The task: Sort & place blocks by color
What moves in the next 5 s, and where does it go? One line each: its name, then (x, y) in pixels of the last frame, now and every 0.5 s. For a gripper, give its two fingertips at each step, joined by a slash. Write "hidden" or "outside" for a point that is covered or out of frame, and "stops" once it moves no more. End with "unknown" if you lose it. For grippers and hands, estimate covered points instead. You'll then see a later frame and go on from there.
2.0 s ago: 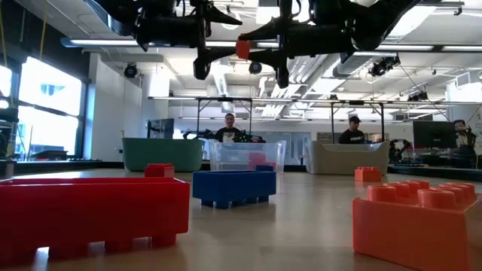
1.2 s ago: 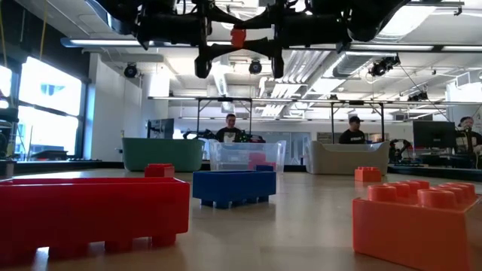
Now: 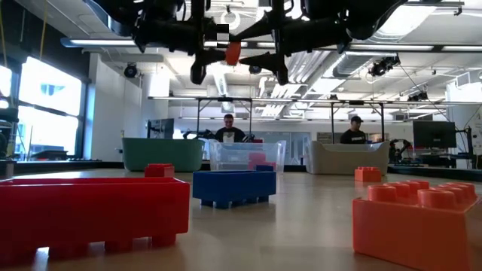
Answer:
small orange block: (233, 53) (203, 101) (174, 121) hidden hidden hidden hidden hidden hidden hidden hidden
robot's left gripper: (238, 54)/(240, 45) (205, 98)/(210, 93) (171, 118)/(178, 117) (167, 121)/(179, 118) (179, 106)/(189, 99) (182, 100)/(192, 93) stops
robot's right gripper: (235, 39)/(239, 60) (240, 55)/(245, 73) (241, 61)/(247, 78) (246, 77)/(255, 93) (239, 57)/(249, 72) (242, 92)/(259, 103) (250, 134)/(271, 141) (251, 156)/(273, 161) (250, 174)/(272, 178) (258, 179)/(269, 180) (255, 174)/(266, 176)

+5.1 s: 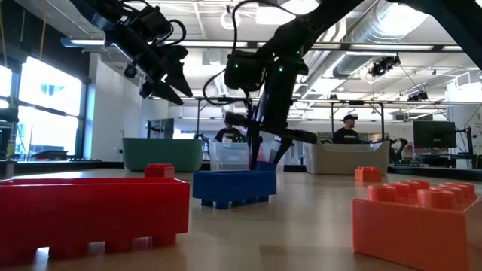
small blue block: (265, 167) (264, 160) (284, 130) (318, 117) hidden hidden hidden hidden hidden hidden hidden
robot's left gripper: (182, 102)/(191, 95) (182, 102)/(191, 95) (182, 102)/(191, 95) (185, 100)/(194, 93) (190, 98)/(199, 90) (198, 95)/(206, 85) (207, 85)/(215, 67) (198, 62)/(205, 33) (182, 48)/(191, 20) (171, 90)/(189, 80) (163, 129)/(183, 123)
robot's right gripper: (253, 171)/(265, 173) (252, 163)/(263, 166) (274, 133)/(283, 134) (308, 121)/(315, 121) (337, 141)/(343, 141) (332, 137)/(343, 137) (310, 112)/(321, 115) (295, 82)/(306, 86) (291, 76)/(304, 81) stops

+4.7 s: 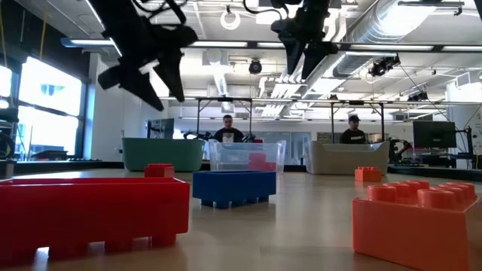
red block: (160, 172) (160, 172) (159, 172) (162, 171) (187, 152) (228, 114) (232, 117) (234, 133) (235, 154) (236, 166) (236, 166)
robot's left gripper: (166, 110)/(184, 103) (158, 142)/(179, 139) (153, 169)/(176, 168) (154, 176)/(168, 177) (193, 152)/(202, 151) (225, 115)/(231, 114) (228, 119)/(232, 118) (231, 128)/(236, 127) (231, 127)/(239, 126) (224, 106)/(231, 103) (205, 82)/(211, 75)
robot's right gripper: (291, 75)/(303, 79) (291, 75)/(302, 79) (291, 75)/(301, 79) (291, 73)/(300, 79) (287, 72)/(295, 78) (290, 70)/(302, 78) (290, 67)/(307, 72) (287, 58)/(307, 64) (290, 43)/(310, 53) (298, 12)/(308, 32) outside/(310, 16)

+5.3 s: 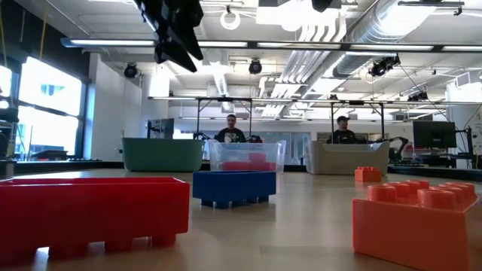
long orange block: (420, 224) (420, 224) (420, 224) (420, 224) (367, 173) (314, 123) (261, 72) (240, 76) (227, 75) (221, 73) (222, 74)
robot's left gripper: (196, 71)/(202, 61) (193, 61)/(200, 46) (191, 55)/(199, 37) (191, 54)/(199, 37) (191, 54)/(199, 37) (192, 56)/(200, 39) (198, 61)/(210, 45) (204, 64)/(215, 50) (202, 65)/(213, 52) (210, 76)/(221, 63) (216, 79)/(225, 67)
robot's right gripper: outside/(324, 9) (431, 5)/(348, 36) outside/(380, 123) outside/(385, 194) outside/(422, 235) (389, 143)/(360, 143) (277, 85)/(273, 84) (248, 85)/(250, 82) (230, 84)/(235, 82) (223, 81)/(228, 80) (222, 80)/(228, 79)

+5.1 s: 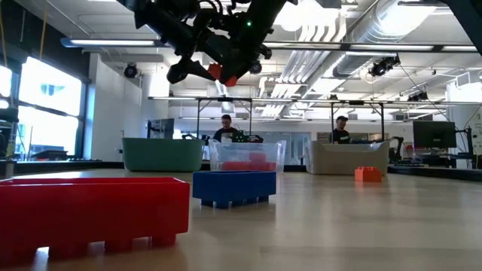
long orange block: (222, 75) (222, 76) (221, 78) (188, 102) (179, 126) hidden hidden hidden hidden hidden hidden
robot's left gripper: (216, 79)/(225, 67) (219, 76)/(222, 71) (218, 77)/(221, 73) (186, 99)/(190, 98) (178, 122)/(182, 122) (174, 132)/(180, 133) (173, 115)/(182, 113) (158, 104)/(164, 103) (138, 94)/(142, 95) (109, 69)/(109, 63) outside
robot's right gripper: (222, 81)/(228, 80) (223, 81)/(229, 80) (219, 82)/(232, 82) (218, 83)/(236, 85) (223, 87)/(241, 97) (229, 53)/(236, 83) (248, 35)/(230, 71) (259, 31)/(220, 59) (260, 91)/(217, 100) (271, 156)/(228, 147) (268, 186)/(225, 170)

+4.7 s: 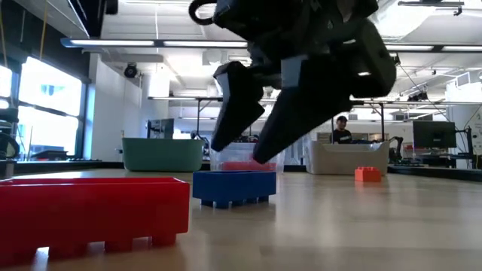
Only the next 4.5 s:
long blue block: (234, 188) (234, 188) (234, 187) (237, 170) (260, 132) (292, 97) (323, 108) (340, 127) (339, 140) hidden
robot's left gripper: (102, 46)/(101, 31) outside outside outside outside outside outside outside outside outside
robot's right gripper: (260, 160)/(220, 149) (269, 209)/(225, 189) (252, 202)/(240, 198) (251, 188)/(247, 184) (264, 137)/(266, 135) (296, 101)/(299, 97) (334, 111)/(339, 107) (341, 129)/(347, 128) (335, 141)/(345, 139) (330, 122)/(340, 121)

